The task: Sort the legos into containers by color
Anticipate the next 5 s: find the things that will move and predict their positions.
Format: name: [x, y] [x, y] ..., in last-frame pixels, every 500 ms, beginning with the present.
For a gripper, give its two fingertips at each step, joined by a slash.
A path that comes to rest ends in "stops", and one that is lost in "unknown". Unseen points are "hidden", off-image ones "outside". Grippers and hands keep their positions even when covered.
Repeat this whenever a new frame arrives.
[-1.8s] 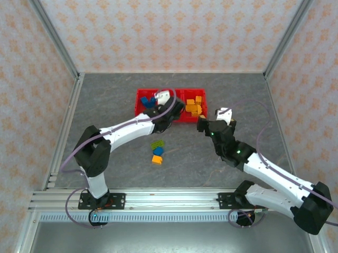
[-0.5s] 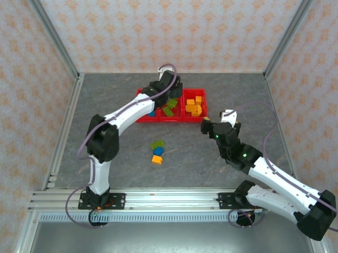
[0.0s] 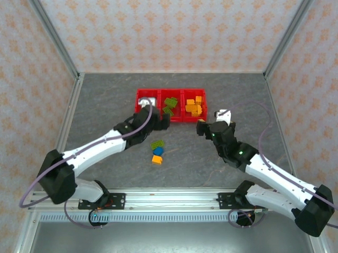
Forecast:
orange lego brick: [157, 160] [157, 160] hidden hidden hidden hidden hidden [197, 100] stops
robot's left gripper: [145, 115]/[165, 115] [142, 141]/[159, 142] [145, 155]/[161, 159] [150, 159]/[162, 162] [155, 157]/[163, 158] [166, 127]/[175, 128] [184, 84]/[192, 84] [188, 87]/[198, 88] [182, 87]/[199, 87] [155, 102]/[174, 102] [152, 137]/[171, 137]
robot's right gripper: [203, 120]/[223, 121] [198, 120]/[218, 120] [197, 120]/[217, 121] [197, 120]/[217, 121] [199, 119]/[220, 120] [211, 113]/[232, 117] [223, 115]/[244, 121] [230, 117]/[251, 124] [230, 117]/[252, 124] [223, 116]/[245, 122] [210, 116]/[230, 121]

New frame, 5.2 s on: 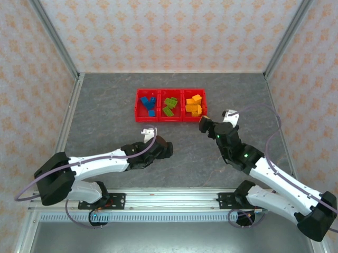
robot's left gripper: [150, 147]/[169, 146] [151, 154]/[165, 154] [158, 150]/[167, 150] [163, 135]/[168, 135] [138, 91]/[144, 89] [146, 94]/[151, 93] [134, 89]/[152, 84] [138, 107]/[156, 110] [150, 126]/[166, 133] [155, 131]/[167, 137] [157, 134]/[164, 137]
robot's right gripper: [206, 117]/[226, 122] [205, 119]/[224, 123] [208, 118]/[227, 122] [209, 120]/[229, 125] [210, 119]/[230, 124] [211, 121]/[232, 125] [210, 122]/[230, 126] [204, 121]/[224, 125] [201, 120]/[221, 124] stops

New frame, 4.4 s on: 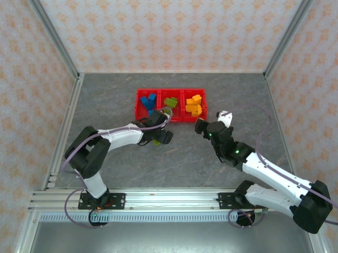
green lego plate: [159, 139] hidden hidden hidden hidden hidden [174, 111] stops
robot's left gripper: [155, 129]/[168, 135] [155, 133]/[165, 138] [160, 137]/[165, 138] [161, 103]/[167, 103] [169, 100]/[174, 100] [167, 98]/[172, 96] [166, 100]/[180, 95] [141, 87]/[160, 83] [96, 123]/[114, 113] [86, 129]/[104, 119] [87, 128]/[106, 121]
robot's right gripper: [202, 120]/[221, 124] [202, 119]/[221, 123] [201, 118]/[220, 123] [202, 117]/[221, 121] [207, 115]/[227, 120] [210, 119]/[230, 124] [210, 120]/[230, 124] [211, 117]/[232, 122] [239, 114]/[257, 125] [241, 118]/[258, 129] [234, 115]/[252, 122]

